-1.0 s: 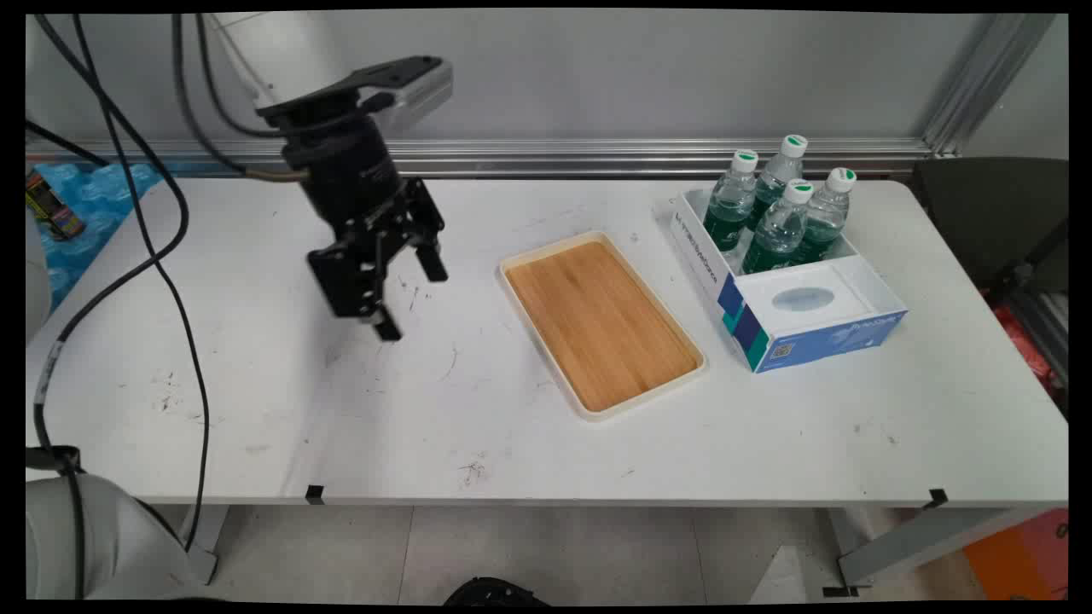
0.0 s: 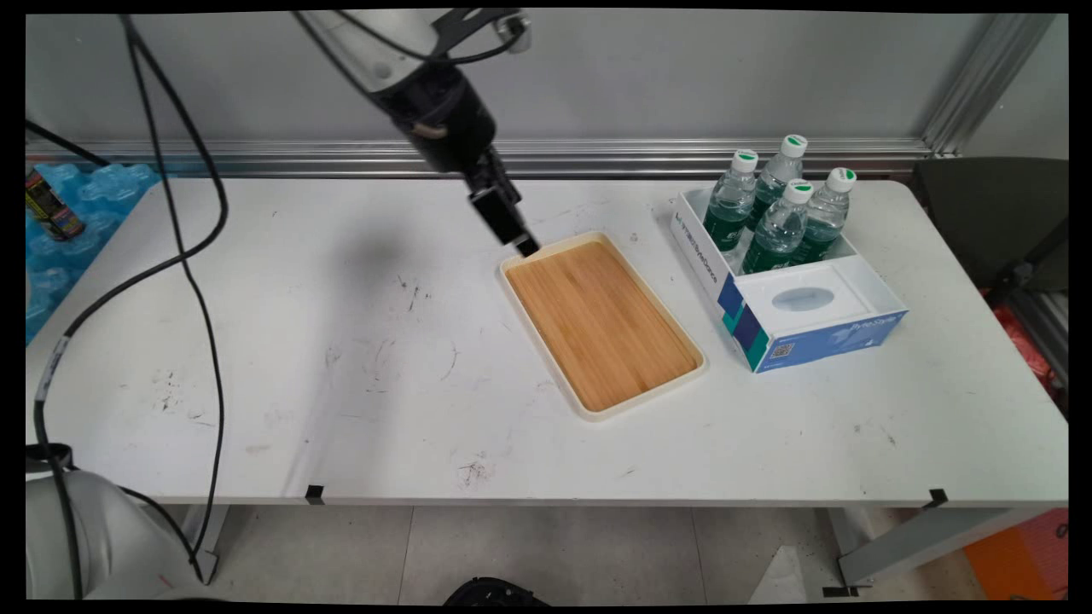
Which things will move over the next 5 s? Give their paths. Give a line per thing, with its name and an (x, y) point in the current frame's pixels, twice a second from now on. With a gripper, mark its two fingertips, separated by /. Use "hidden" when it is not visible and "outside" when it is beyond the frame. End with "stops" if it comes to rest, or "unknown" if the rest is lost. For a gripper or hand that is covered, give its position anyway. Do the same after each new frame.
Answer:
water bottle with green label: (729, 208) (729, 208) (729, 208) (729, 208) (729, 208) (729, 208) (730, 208) (731, 208) (733, 200) (733, 180) (717, 147)
black two-finger gripper: (531, 252)/(515, 229) (593, 225)/(581, 209) (640, 215)/(628, 200) (682, 211)/(670, 195) (712, 212)/(699, 194) (727, 212)/(713, 194) (742, 213)/(728, 194) (744, 211)/(734, 197) (747, 202)/(738, 190) (750, 182)/(740, 170) (732, 149)/(722, 139)

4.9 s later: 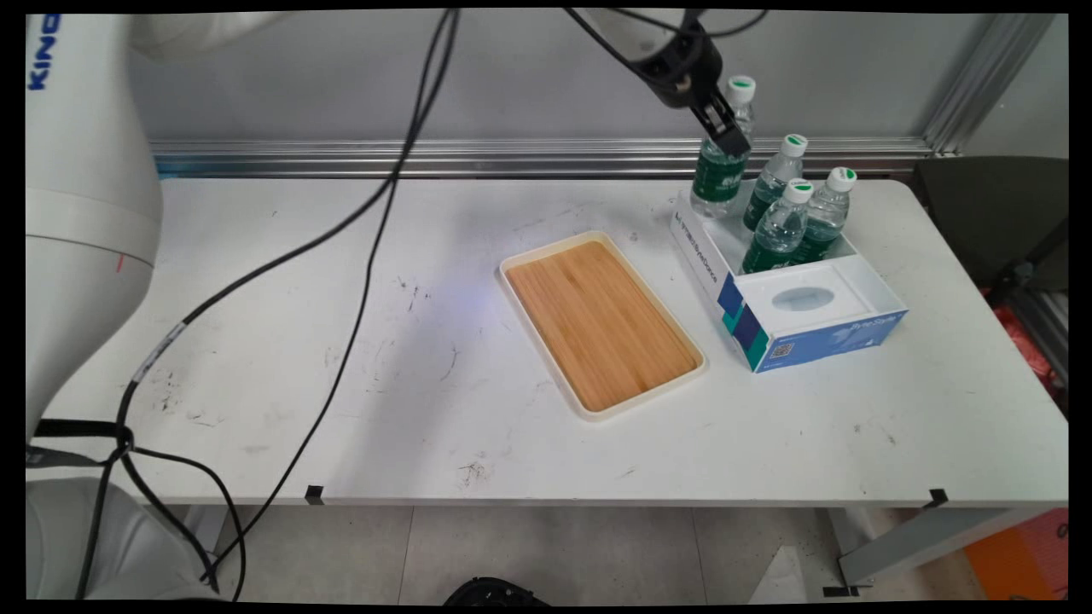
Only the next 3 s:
water bottle with green label: (723, 150) (676, 129) (610, 152) (594, 187) (600, 215) (606, 230) (607, 232)
black two-finger gripper: (739, 152)/(729, 142) (689, 131)/(681, 122) (620, 154)/(615, 143) (604, 187)/(599, 176) (611, 215)/(605, 202) (618, 234)/(610, 214) (621, 242)/(609, 213)

